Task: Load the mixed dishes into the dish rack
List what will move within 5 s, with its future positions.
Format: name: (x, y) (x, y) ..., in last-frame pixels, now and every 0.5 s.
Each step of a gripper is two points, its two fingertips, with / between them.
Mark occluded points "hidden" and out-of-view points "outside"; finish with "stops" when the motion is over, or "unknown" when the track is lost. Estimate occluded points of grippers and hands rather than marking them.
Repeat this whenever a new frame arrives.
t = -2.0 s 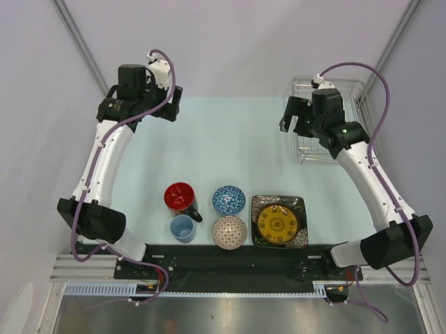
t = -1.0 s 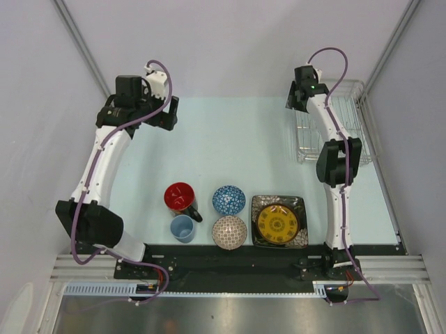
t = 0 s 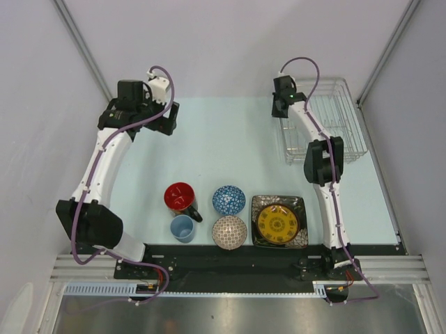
wire dish rack: (322, 121) (272, 131) (257, 134) (254, 135) (254, 135) (253, 136) (246, 141) (235, 139) (233, 140) stops
robot's left gripper: (152, 116)/(175, 125) (154, 117)/(176, 126) (165, 114)/(185, 123) (184, 94)/(201, 101) (193, 101)/(208, 108) (190, 114)/(206, 122) (180, 125)/(196, 134) (175, 138)/(191, 146) (170, 148)/(186, 155) (168, 149)/(185, 155) (170, 153)/(186, 159)
robot's right gripper: (276, 116)/(279, 116) (216, 153)/(223, 149) (215, 136)/(232, 128) (255, 130)/(274, 132) (280, 148)/(296, 154) (289, 153)/(304, 159) (293, 140)/(305, 146) (280, 123)/(291, 129) (267, 117)/(282, 125) (266, 114)/(281, 123) (264, 110)/(278, 119)

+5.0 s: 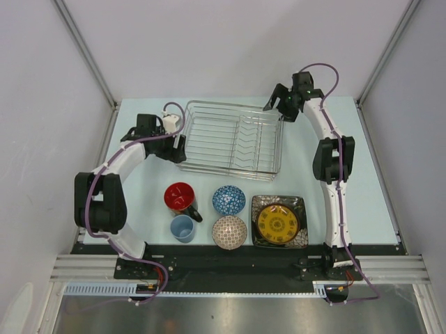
blue patterned bowl: (229, 200) (229, 200) (229, 200) (229, 200) (228, 200) (227, 199) (228, 198) (231, 197) (222, 199) stops
robot's left gripper: (170, 153)/(186, 159) (170, 159)/(185, 165) (162, 132)/(180, 139) (154, 121)/(175, 128) (154, 128)/(175, 135) stops
robot's right gripper: (264, 110)/(279, 119) (260, 107)/(275, 117) (286, 108)/(308, 113) (238, 157)/(253, 152) (237, 191)/(248, 186) (239, 201)/(245, 198) (239, 205)/(246, 202) (239, 202)/(247, 198) (220, 192)/(228, 187) (222, 196)/(230, 191) (225, 197)/(237, 189)

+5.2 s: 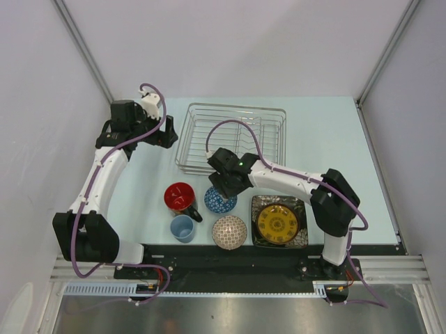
wire dish rack: (232, 141) (231, 140) (231, 140) (231, 140) (231, 139) (231, 138) (232, 138) (234, 139) (238, 141) (241, 144) (240, 144)
blue patterned bowl: (221, 199) (221, 199) (218, 201) (226, 190) (247, 150) (264, 122) (273, 121) stops
robot's left gripper: (157, 130)/(177, 137) (157, 130)/(177, 137) (157, 130)/(177, 137) (157, 130)/(177, 137) (162, 131)/(180, 137) (167, 120)/(184, 124) (173, 131)/(189, 135) (179, 153)/(193, 158) (184, 158)/(197, 164) (186, 166)/(198, 172) (178, 158)/(190, 165)
robot's right gripper: (226, 198)/(239, 190) (229, 197)/(240, 192) (229, 201)/(232, 199) (240, 191)/(240, 191) (265, 116)/(265, 116) (280, 121)/(280, 121) (294, 121)/(294, 121) (294, 124)/(294, 124) (294, 123)/(294, 123) (293, 125)/(293, 125) (282, 127)/(282, 127)

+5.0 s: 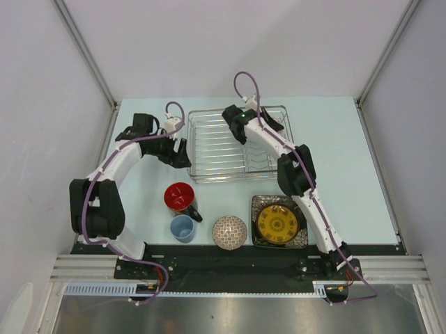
brown patterned bowl: (229, 232) (229, 232) (229, 232) (229, 232) (229, 232) (229, 232) (229, 232) (229, 232) (229, 232) (230, 231) (231, 190)
robot's left gripper: (178, 158)/(191, 165) (176, 158)/(188, 164) (175, 158)/(188, 164) (176, 158)/(188, 164) (176, 156)/(188, 161) (174, 149)/(187, 155) stops
robot's right gripper: (283, 127)/(283, 127) (275, 115)/(275, 115) (273, 120)/(278, 117) (271, 121)/(279, 115) (253, 93)/(276, 88) (249, 176)/(274, 167) (247, 219)/(265, 209) (238, 232)/(255, 222) (238, 232)/(250, 224) (240, 230)/(241, 229) (251, 197)/(251, 197)

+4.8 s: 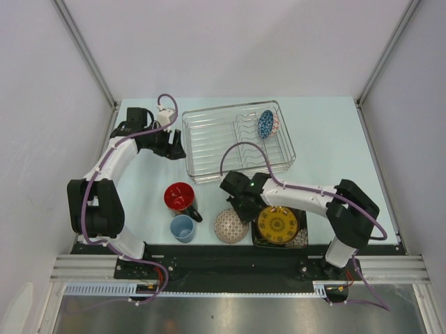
brown patterned bowl: (231, 226) (237, 155) (267, 144) (276, 147) (275, 150) stops
robot's left gripper: (172, 150)/(185, 155) (172, 148)/(185, 153) (171, 149)/(184, 154) (168, 150)/(181, 154) (166, 150)/(178, 154) (165, 150)/(177, 154) (163, 143)/(176, 148) (177, 149)/(189, 155) (183, 145)/(193, 151) (185, 142)/(194, 148) (184, 140)/(194, 147)
robot's right gripper: (245, 222)/(245, 222) (251, 135)/(252, 135) (297, 137)/(297, 137) (293, 142)/(293, 142) (290, 150)/(290, 150) (283, 152)/(296, 149) (313, 156)/(332, 161) (304, 188)/(322, 192) (301, 175)/(315, 185) (296, 152)/(309, 162) (293, 158)/(305, 166)

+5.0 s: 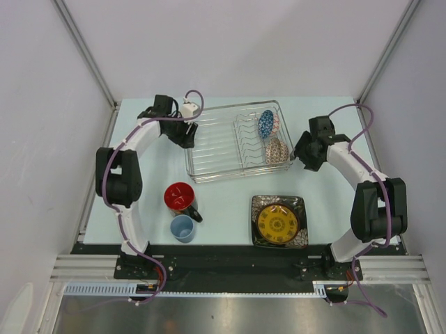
round yellow plate: (277, 223) (277, 223) (277, 223) (277, 223) (278, 223) (279, 222) (281, 225) (271, 222) (267, 221) stops
black floral square plate: (279, 221) (279, 221) (279, 221) (279, 221) (279, 221) (279, 221) (276, 221) (267, 219) (263, 219) stops
robot's left gripper: (184, 140)/(194, 146) (189, 128)/(198, 134) (189, 126)/(199, 132) (180, 120)/(191, 128) (212, 161)/(217, 173) (219, 172)/(222, 184) (217, 174)/(220, 187) (216, 175)/(219, 187) (217, 174)/(220, 187) (226, 180)/(228, 192) (232, 183)/(234, 195)
robot's right gripper: (293, 159)/(305, 167) (291, 163)/(304, 171) (292, 166)/(309, 176) (302, 176)/(320, 186) (291, 201)/(310, 211) (292, 213)/(311, 224) (280, 207)/(298, 218) (268, 202)/(286, 211) (277, 204)/(297, 213) (273, 214)/(292, 221) (269, 219)/(287, 225)

